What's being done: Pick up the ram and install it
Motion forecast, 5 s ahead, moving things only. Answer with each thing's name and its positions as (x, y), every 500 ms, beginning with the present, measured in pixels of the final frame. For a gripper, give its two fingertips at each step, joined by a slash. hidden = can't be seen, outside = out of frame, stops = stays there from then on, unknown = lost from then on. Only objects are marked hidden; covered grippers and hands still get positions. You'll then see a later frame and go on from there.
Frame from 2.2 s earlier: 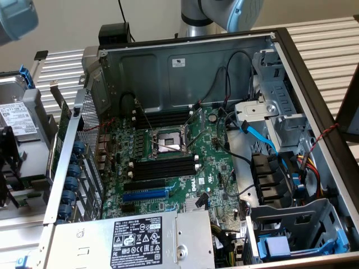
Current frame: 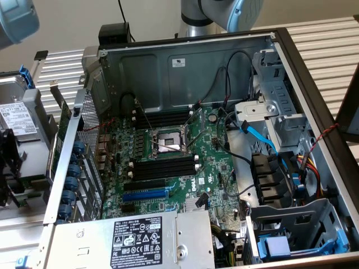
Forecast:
green RAM stick: (10, 198) (10, 198) (10, 198) (8, 194) (6, 188) (4, 179) (3, 171) (2, 162) (2, 157) (1, 152) (1, 147)
black two-finger gripper: (17, 207)/(22, 192) (20, 201)/(21, 197) (20, 200)/(21, 197) (17, 196)/(18, 192) (12, 188)/(13, 185) (5, 179)/(6, 176) (1, 173)/(2, 170) outside outside outside outside

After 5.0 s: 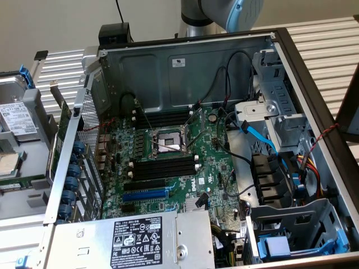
green RAM stick: (1, 147) (1, 141) (1, 134) (1, 128) (1, 122) (1, 119) (1, 117) (1, 117) (1, 116) (2, 115) (2, 112)

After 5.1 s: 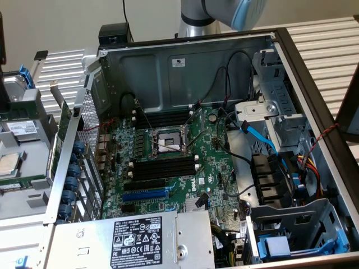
green RAM stick: (2, 112) (4, 105) (8, 99) (15, 97) (19, 94) (22, 93) (24, 91) (26, 89) (37, 88) (48, 88) (64, 87)
black two-finger gripper: (3, 113)/(4, 110) (7, 105)/(8, 102) (12, 100)/(14, 97) (20, 97)/(22, 94) (26, 94)/(27, 91) (28, 92)/(30, 89) (31, 90)/(33, 87) (34, 87)/(35, 85) (45, 87)/(47, 84) (56, 86)/(58, 83) (72, 85)/(74, 82)

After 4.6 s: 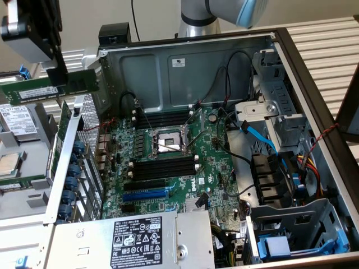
green RAM stick: (50, 87) (68, 87) (84, 86) (100, 86) (112, 86) (124, 86) (135, 85) (139, 84) (142, 84) (145, 84) (147, 87)
black two-finger gripper: (58, 86)/(60, 83) (76, 85)/(78, 82) (93, 84)/(95, 81) (111, 85)/(112, 82) (123, 84)/(124, 81) (135, 84)/(136, 81) (145, 83)/(146, 80) (149, 82)/(150, 79) (152, 82)/(153, 79) (155, 82)/(155, 80) (156, 85)/(157, 82)

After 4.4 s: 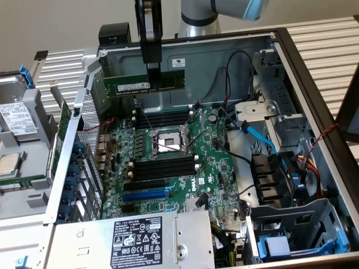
green RAM stick: (145, 84) (147, 86) (148, 88) (150, 90) (152, 92) (156, 93) (158, 94) (158, 96) (159, 100) (159, 106) (160, 111)
black two-finger gripper: (154, 82)/(155, 79) (156, 84)/(157, 81) (158, 87)/(158, 84) (160, 89)/(160, 86) (162, 91)/(162, 89) (165, 91)/(165, 89) (166, 92)/(167, 90) (167, 94)/(167, 91) (167, 99)/(167, 96) (167, 104)/(168, 102) (168, 110)/(168, 107)

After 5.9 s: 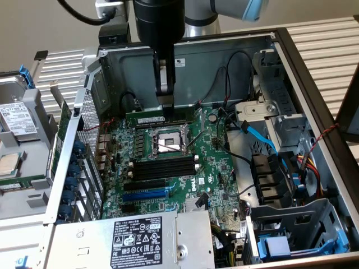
green RAM stick: (160, 118) (160, 121) (161, 124) (161, 128) (161, 131) (162, 134) (162, 137) (162, 141) (162, 143) (162, 144) (162, 147)
black two-finger gripper: (168, 117)/(169, 114) (169, 120)/(169, 117) (169, 124)/(170, 121) (169, 128)/(170, 125) (169, 131)/(170, 128) (169, 134)/(170, 131) (169, 137)/(169, 134) (169, 140)/(170, 137) (169, 142)/(170, 139) (169, 144)/(170, 141) (170, 147)/(170, 144)

